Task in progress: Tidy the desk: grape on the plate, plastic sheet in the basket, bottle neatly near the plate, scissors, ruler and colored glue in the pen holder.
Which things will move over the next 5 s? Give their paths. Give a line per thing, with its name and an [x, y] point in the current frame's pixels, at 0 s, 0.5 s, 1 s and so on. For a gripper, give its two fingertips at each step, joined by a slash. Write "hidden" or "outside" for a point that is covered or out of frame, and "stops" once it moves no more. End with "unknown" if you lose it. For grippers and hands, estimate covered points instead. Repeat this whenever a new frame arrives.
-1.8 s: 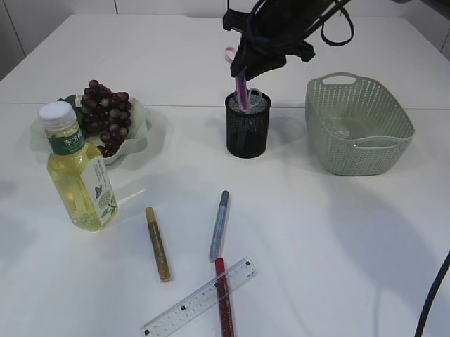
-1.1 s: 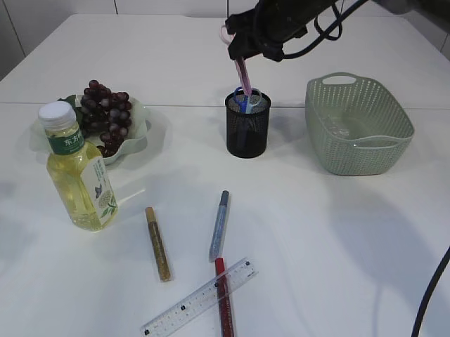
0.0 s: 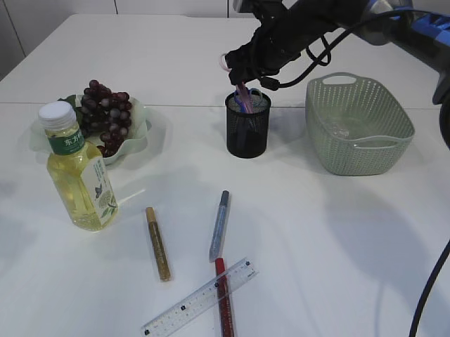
pink scissors: [239, 84] [247, 109] [248, 112] [248, 112] [248, 112] hidden hidden hidden hidden hidden hidden
robot's right gripper: [231, 79]/[240, 78] [230, 82]/[242, 80] [234, 77]/[247, 77] [240, 47]/[256, 47] [215, 95]/[233, 89] [212, 199]/[229, 186] [211, 265]/[222, 245] [207, 273]/[209, 251] [215, 293]/[204, 268] [204, 308]/[193, 279] [210, 316]/[199, 288]

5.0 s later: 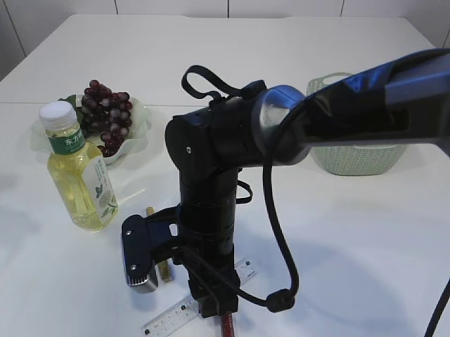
clear plastic ruler: [199, 298] [199, 301] [198, 301] [197, 301] [196, 301] [196, 302] [197, 291] [193, 234] [213, 141] [218, 62] [222, 50]
robot's right gripper: [210, 316]/[199, 288] [212, 317]/[201, 289] [215, 317]/[203, 289] [217, 313]/[205, 286] [217, 314]/[206, 289] [216, 312]/[207, 293] [214, 307]/[206, 287] [213, 253]/[206, 234] [231, 155]/[228, 141] [214, 75]/[219, 63] [216, 66]/[224, 56]

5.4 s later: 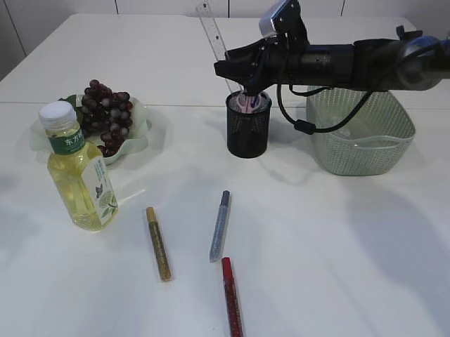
clear plastic ruler: [224, 55] [225, 64] [226, 70] [227, 71] [228, 72] [242, 110] [242, 110] [242, 110] [242, 110] hidden hidden
robot's right gripper: [217, 67]/[224, 58] [218, 75]/[226, 66] [218, 80]/[226, 72] [219, 80]/[228, 72] [220, 80]/[229, 72] [220, 81]/[230, 72] [220, 54]/[232, 49] [249, 49]/[264, 48] [270, 84]/[291, 83] [239, 150]/[265, 146] [173, 154]/[203, 157]

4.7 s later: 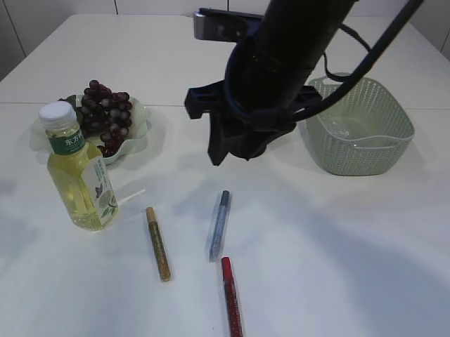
silver-blue glitter glue pen: [219, 226] [219, 226] [219, 226] [219, 226] [219, 226] [219, 226] [219, 226] [220, 227] [217, 223] [233, 175] [259, 107]
red glitter glue pen: [231, 299] [231, 299] [231, 299] [231, 299] [231, 299] [231, 299] [231, 299] [234, 299] [240, 299] stops
robot's right gripper: [215, 157]/[243, 152] [180, 162]/[209, 168] [194, 177]/[221, 181] [200, 199]/[226, 198] [206, 215]/[232, 213] [209, 212]/[234, 211] [209, 214]/[234, 213] [215, 221]/[230, 220] [219, 220]/[225, 219] [229, 181]/[235, 181] [256, 97]/[260, 100]

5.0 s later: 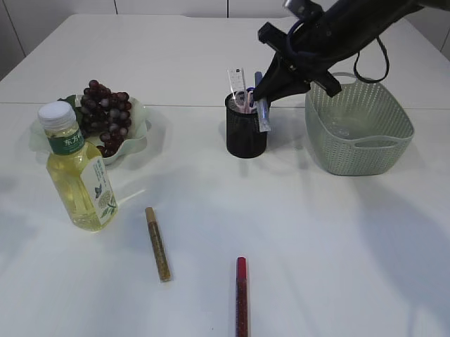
silver-blue glitter glue pen: [262, 102] [248, 49] [238, 58] [235, 76] [236, 106] [238, 119] stops
robot's right gripper: [255, 91]/[260, 94] [245, 40]/[248, 42] [234, 52]/[237, 52] [232, 68]/[235, 67] [228, 67]/[237, 64] [243, 58]/[254, 59] [260, 123]/[275, 122] [275, 252]/[296, 246] [227, 267]/[251, 270] [241, 290]/[264, 293] [237, 288]/[259, 291]

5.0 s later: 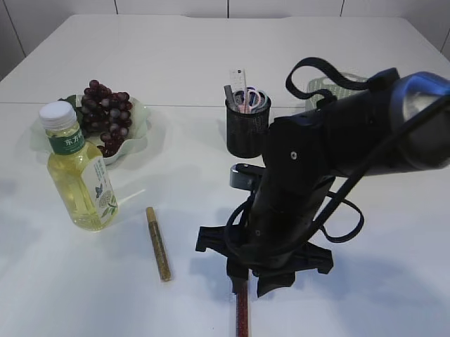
red glitter glue pen: [242, 299] [242, 299] [242, 299] [242, 299] [242, 299] [242, 299] [242, 299] [241, 298] [239, 297] [237, 246] [233, 134]
robot's right gripper: [237, 288]/[259, 291] [233, 287]/[255, 289] [238, 288]/[260, 290] [237, 288]/[259, 290] [235, 291]/[257, 291] [232, 292]/[254, 293] [234, 298]/[256, 299] [239, 300]/[252, 300] [236, 307]/[248, 308] [241, 243]/[252, 246] [227, 117]/[232, 124]

